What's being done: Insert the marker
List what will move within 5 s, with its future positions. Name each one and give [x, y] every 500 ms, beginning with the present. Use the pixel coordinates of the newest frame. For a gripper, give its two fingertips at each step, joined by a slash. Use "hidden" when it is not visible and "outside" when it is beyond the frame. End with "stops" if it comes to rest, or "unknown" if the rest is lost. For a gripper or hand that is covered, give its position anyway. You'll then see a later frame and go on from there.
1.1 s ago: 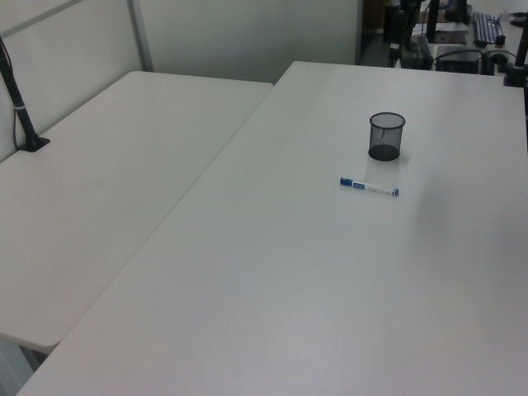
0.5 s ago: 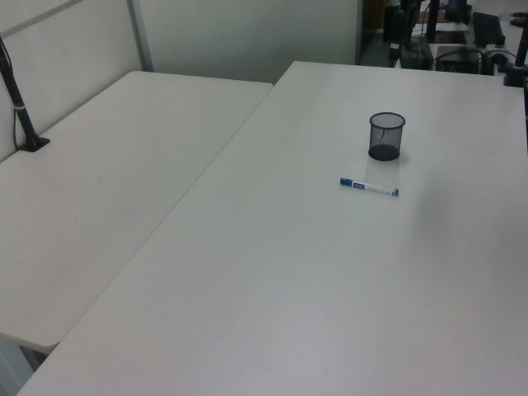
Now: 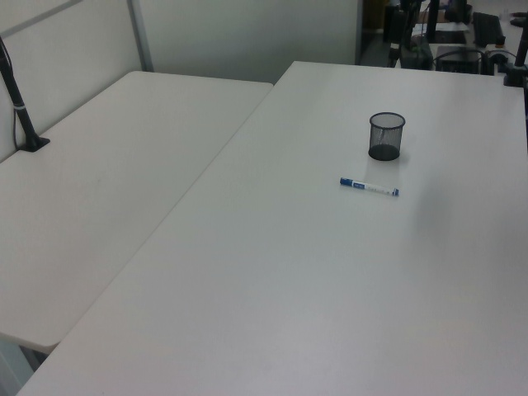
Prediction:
blue and white marker: [369, 186] [369, 186] [369, 186] [369, 186] [369, 186] [369, 186] [369, 186] [366, 180] [370, 118] [378, 85] [378, 90]
gripper: [404, 45]/[393, 59] [402, 47]/[396, 61] [401, 63]/[399, 78] [379, 104]/[374, 121] [359, 150]/[350, 166] [353, 171]/[345, 185] [352, 179]/[347, 188] [346, 176]/[344, 179] [351, 104]/[348, 107] [363, 67]/[360, 70] [365, 76]/[363, 79]

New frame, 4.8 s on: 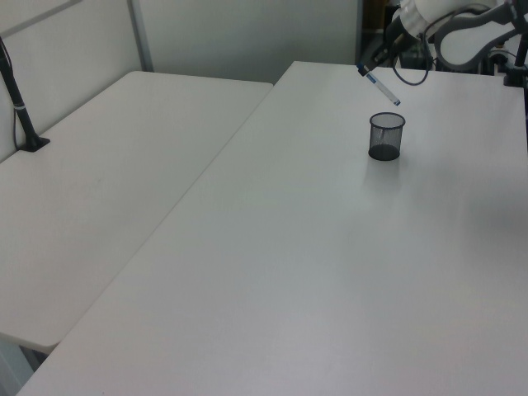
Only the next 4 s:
blue and white marker: [378, 84] [377, 97] [376, 110] [379, 121] [381, 127] stops
gripper: [364, 70]/[361, 73] [365, 82]/[362, 85] [362, 96]/[360, 99] [367, 106]/[364, 109] [370, 98]/[363, 109] [371, 74]/[357, 86] [385, 41]/[367, 52] [411, 52]/[395, 65] [402, 55]/[386, 67]

